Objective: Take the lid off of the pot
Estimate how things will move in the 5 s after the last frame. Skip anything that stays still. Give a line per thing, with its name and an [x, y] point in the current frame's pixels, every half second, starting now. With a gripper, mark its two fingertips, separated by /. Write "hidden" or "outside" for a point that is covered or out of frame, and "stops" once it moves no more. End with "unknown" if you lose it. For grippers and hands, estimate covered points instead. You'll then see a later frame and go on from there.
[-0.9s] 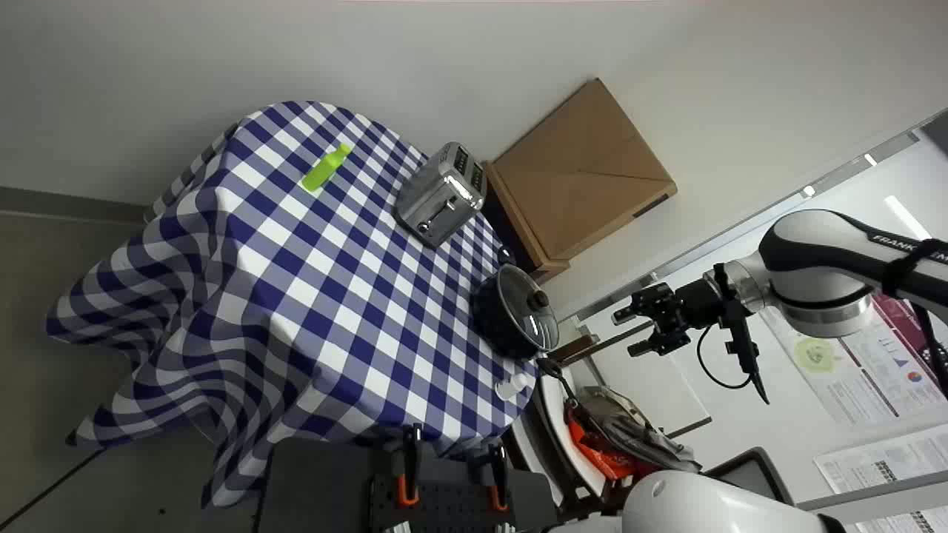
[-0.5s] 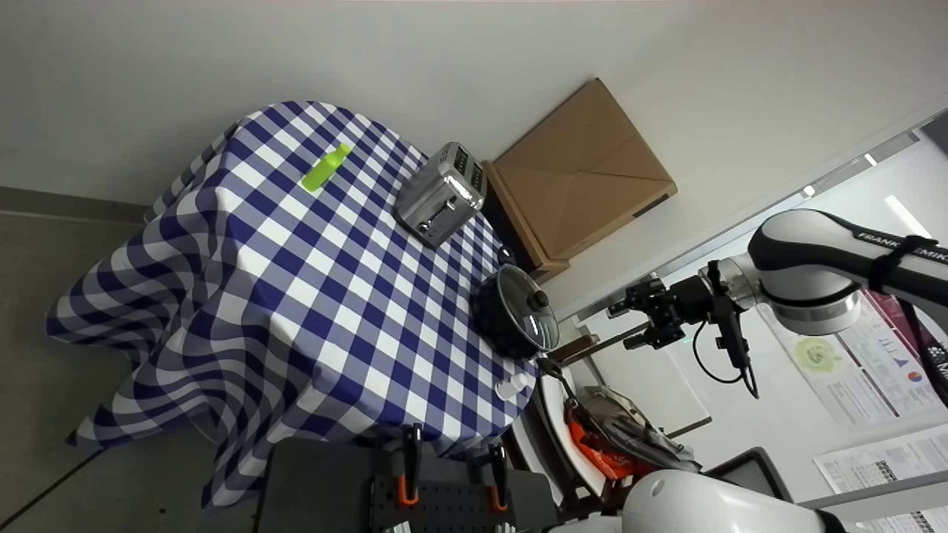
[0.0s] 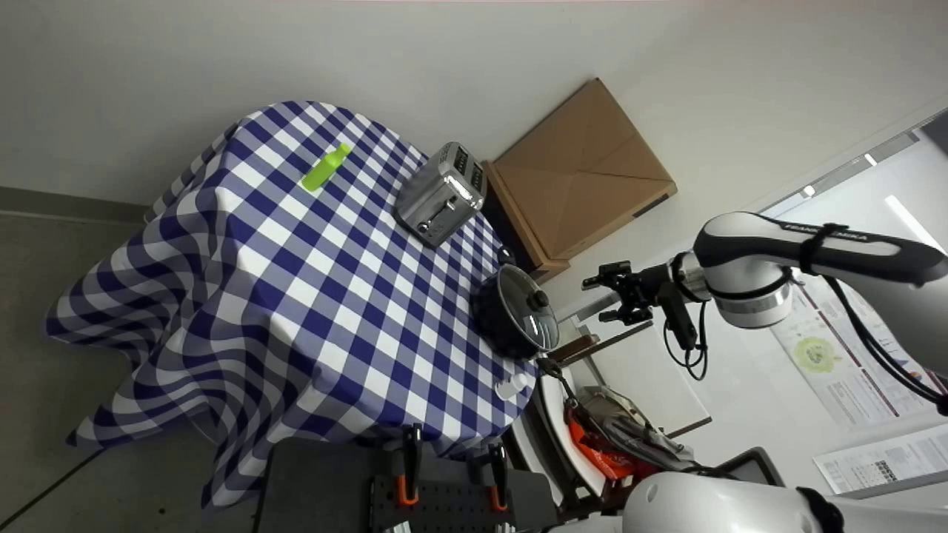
gripper: [600, 318]/[583, 289] [573, 303]/[554, 278] [561, 293]/[541, 269] [559, 302]/[538, 279] [560, 307]/[538, 285] [552, 308]/[530, 288] [546, 304]/[534, 293] [546, 300]/[541, 296] [561, 307]/[544, 291] [560, 315]/[537, 293] [545, 315]/[530, 301]

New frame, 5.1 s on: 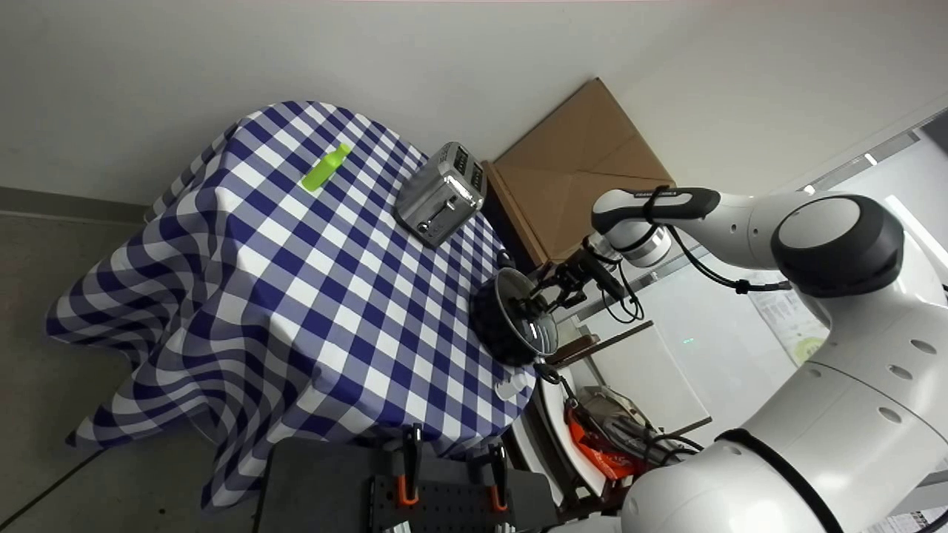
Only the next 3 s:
glass pot lid with black knob: [527, 312] [529, 308] [515, 302] [486, 295] [442, 293] [423, 299] [421, 311]
gripper: [546, 313]/[532, 300] [547, 311]/[535, 299] [554, 297]/[542, 285] [511, 288]/[497, 280] [457, 280]/[441, 275] [444, 301]/[429, 297] [451, 307]/[430, 302]

